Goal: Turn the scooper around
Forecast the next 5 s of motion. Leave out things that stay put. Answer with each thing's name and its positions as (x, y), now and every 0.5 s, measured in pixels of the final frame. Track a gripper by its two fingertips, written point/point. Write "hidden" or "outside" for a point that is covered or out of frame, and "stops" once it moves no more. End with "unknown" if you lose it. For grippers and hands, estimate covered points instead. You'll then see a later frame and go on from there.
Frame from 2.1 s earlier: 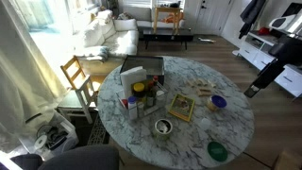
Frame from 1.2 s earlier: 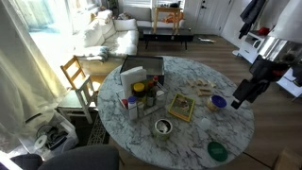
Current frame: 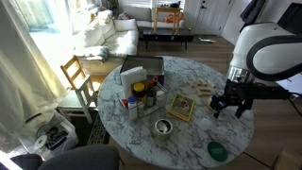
translucent white plastic scoop: (205, 124) (205, 124) (205, 124) (205, 124) (204, 123) (201, 115) (204, 116) (206, 117) (207, 120) (207, 123) (207, 123)
gripper: (236, 117)/(217, 117) (227, 122)/(207, 118) (218, 124)/(200, 119) (214, 126)/(199, 121) (209, 126)/(200, 123) (204, 119)/(196, 115) (208, 117)/(199, 114) (211, 118)/(202, 115) (213, 119)/(199, 115) (216, 118)/(199, 112) (225, 121)/(208, 115)

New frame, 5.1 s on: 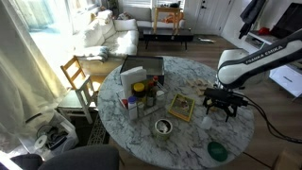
translucent white plastic scoop: (207, 123) (207, 123) (207, 123) (206, 122) (205, 120) (204, 118) (204, 116) (204, 116) (204, 118) (204, 119) (204, 120)
gripper: (226, 121)/(208, 115) (223, 124)/(207, 116) (221, 125)/(208, 117) (220, 128)/(210, 122) (213, 125)/(211, 124) (210, 120)/(209, 120) (209, 116)/(208, 116) (211, 117)/(208, 116) (217, 115)/(205, 110) (221, 110)/(202, 106) (224, 108)/(205, 106)

